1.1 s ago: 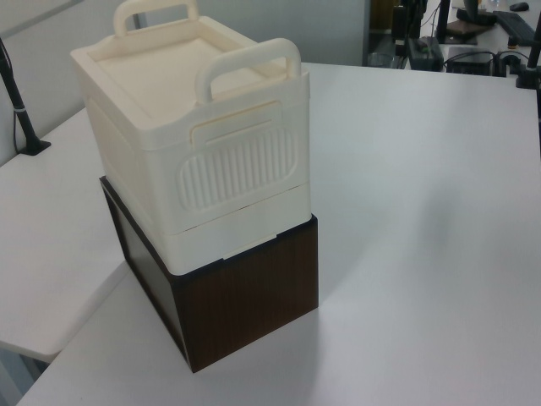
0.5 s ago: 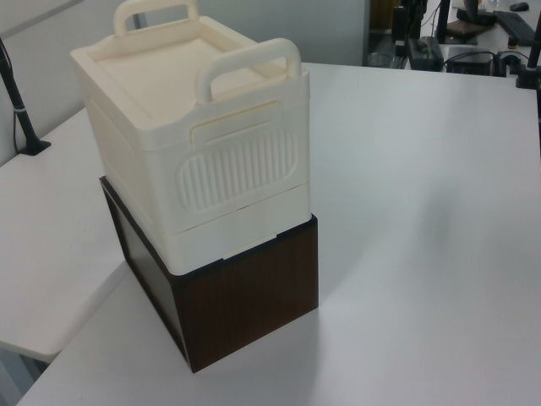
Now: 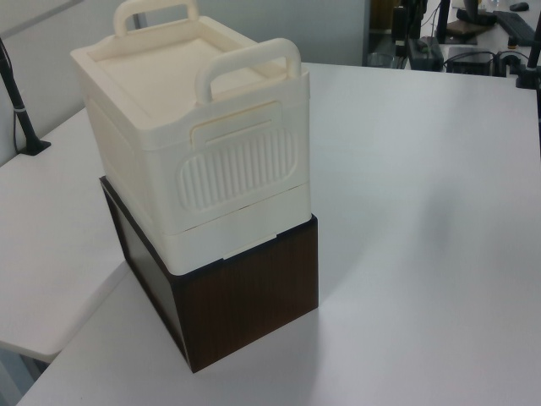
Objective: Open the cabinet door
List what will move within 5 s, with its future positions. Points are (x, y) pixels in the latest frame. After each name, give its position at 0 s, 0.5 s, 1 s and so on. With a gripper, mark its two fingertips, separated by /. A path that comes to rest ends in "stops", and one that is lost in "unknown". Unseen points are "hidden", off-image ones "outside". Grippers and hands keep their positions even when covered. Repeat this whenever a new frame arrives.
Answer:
cream plastic cabinet door: hidden hidden hidden hidden hidden hidden hidden hidden hidden (283, 100) (293, 88)
gripper: (415, 37)/(402, 54) (395, 47)/(387, 63) (354, 71)/(357, 86) (307, 90)/(323, 111) (299, 106)/(318, 125) (299, 119)/(314, 134) (298, 121)/(308, 131) (298, 122)/(302, 126) (299, 122)/(302, 125) (346, 92)/(350, 95) (371, 36)/(382, 46)

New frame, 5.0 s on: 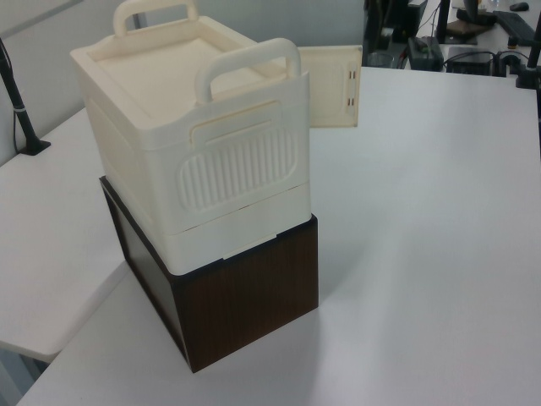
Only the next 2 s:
cream plastic cabinet door: (293, 88) (289, 80) (286, 75) (277, 71) (267, 67)
gripper: (371, 38)/(381, 47) (369, 25)/(386, 39) (339, 42)/(351, 56) (340, 27)/(345, 41) (360, 36)/(360, 50)

